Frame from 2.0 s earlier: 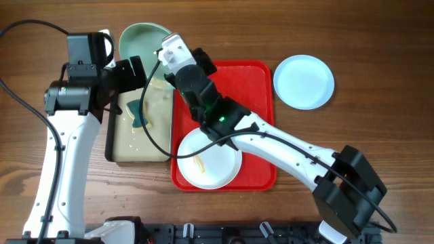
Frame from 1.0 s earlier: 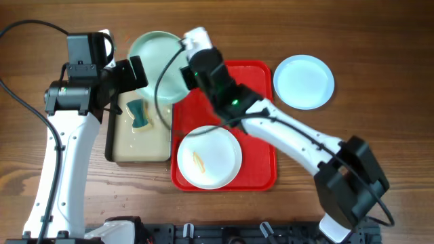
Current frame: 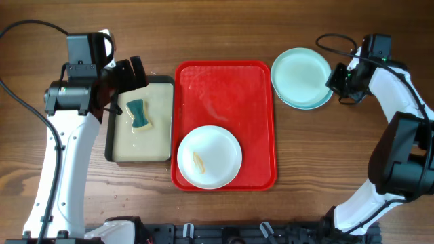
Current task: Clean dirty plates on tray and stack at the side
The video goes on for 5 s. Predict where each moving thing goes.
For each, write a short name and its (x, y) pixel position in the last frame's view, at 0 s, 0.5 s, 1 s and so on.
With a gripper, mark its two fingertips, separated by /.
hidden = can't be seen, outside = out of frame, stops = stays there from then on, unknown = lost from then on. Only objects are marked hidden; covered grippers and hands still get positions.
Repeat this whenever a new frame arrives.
white plate: (210, 157) (210, 157) (210, 157) (210, 157) (210, 157) (210, 157) (211, 156) (212, 125) (214, 109) (217, 107) (219, 105)
robot's right gripper: (331, 86)/(332, 86) (284, 100)/(298, 105) (281, 80)/(281, 80) (291, 100)/(291, 100) (287, 94)/(295, 94) (231, 132)/(244, 124) (234, 138)/(240, 134) (239, 110)/(239, 110) (248, 94)/(249, 94) (248, 58)/(276, 50) (249, 88)/(258, 86)

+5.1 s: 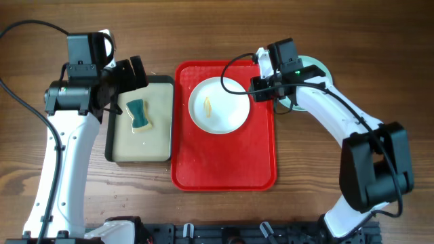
green and yellow sponge: (139, 115) (139, 116) (139, 117) (139, 118) (139, 118) (139, 119) (135, 108) (123, 75) (125, 76) stops
robot's left gripper: (104, 76)/(141, 68) (105, 77)/(141, 69) (122, 105)/(149, 99) (137, 119)/(146, 116) (134, 117)/(144, 113) (139, 119)/(141, 118) (131, 101)/(131, 101) (125, 81)/(125, 81) (128, 83)/(128, 82) (131, 85)/(131, 85) (131, 85)/(131, 85)
robot's right gripper: (250, 90)/(257, 89) (247, 97)/(250, 97) (245, 97)/(245, 97) (245, 97)/(245, 97) (245, 97)/(245, 97) (245, 97)/(245, 97) (236, 101)/(256, 96) (237, 100)/(260, 95) (249, 98)/(249, 97) (245, 99)/(245, 99) (248, 97)/(254, 98)

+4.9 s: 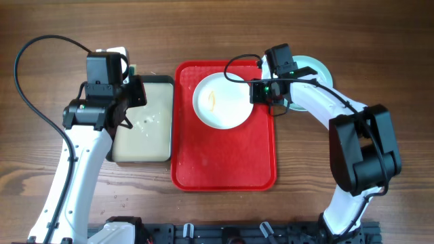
white plate: (223, 100) (222, 101) (219, 101) (216, 101) (216, 102) (211, 104) (205, 108) (205, 112) (205, 112) (207, 111) (209, 110)
green and yellow sponge: (128, 78) (129, 78) (130, 79) (131, 77) (129, 71) (131, 65) (158, 75) (188, 99) (189, 108) (191, 112) (198, 115)
robot's left gripper: (131, 85)/(131, 85) (131, 85)/(131, 85) (131, 85)/(131, 85) (131, 83)/(131, 83) (133, 78)/(133, 78) (134, 71)/(134, 71) (158, 74)/(158, 74) (189, 100)/(189, 100) (190, 109)/(190, 109) (190, 114)/(190, 114) (195, 114)/(195, 114)
robot's right gripper: (250, 97)/(253, 97) (250, 96)/(250, 96) (249, 96)/(250, 96) (245, 98)/(246, 98) (245, 98)/(246, 98) (238, 102)/(240, 102) (232, 106)/(234, 106) (232, 106)/(234, 106) (233, 105)/(234, 105) stops

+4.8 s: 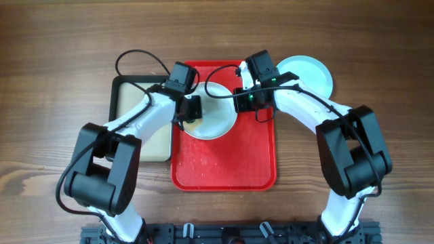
green and yellow sponge: (193, 116) (205, 115) (202, 106) (206, 109) (201, 106) (194, 107) (197, 108) (176, 101) (137, 98) (141, 100) (142, 101)
robot's left gripper: (193, 114)/(193, 114) (211, 117)/(211, 117) (201, 97)/(201, 97) (201, 107)/(201, 107) (203, 102)/(203, 102) (187, 109)/(187, 109) (210, 117)/(210, 117) (174, 91)/(174, 91) (136, 98)/(136, 98) (132, 100)/(149, 100) (81, 34)/(125, 32)

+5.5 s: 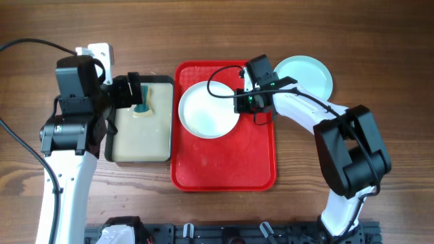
white plate: (209, 110) (191, 91) (147, 88) (132, 76) (131, 75) (182, 83) (301, 71) (303, 87) (302, 83) stops
robot's right gripper: (236, 106)/(236, 106) (229, 75)/(229, 75) (170, 80)/(170, 80) (151, 52)/(151, 52) (153, 54)/(153, 54) (212, 70)/(212, 70) (331, 78)/(332, 79) (329, 89)/(335, 92) (285, 92)/(307, 92) (268, 91)/(295, 88) (279, 63)/(313, 55)

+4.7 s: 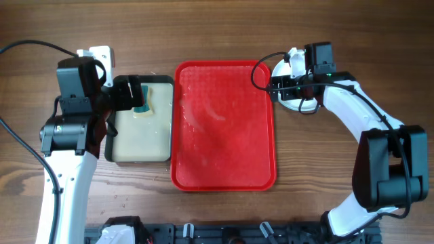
robot's left gripper: (98, 82)/(137, 80) (98, 82)/(137, 80) (98, 82)/(137, 80) (98, 82)/(137, 80) (98, 82)/(137, 80) (98, 82)/(137, 80) (82, 88)/(127, 86) (70, 180)/(121, 179) (95, 117)/(141, 124) (115, 128)/(152, 130) (114, 128)/(150, 130)
robot's right gripper: (267, 89)/(295, 85) (314, 65)/(364, 46) (330, 127)/(388, 114) (324, 118)/(365, 116) (316, 124)/(354, 122) stops

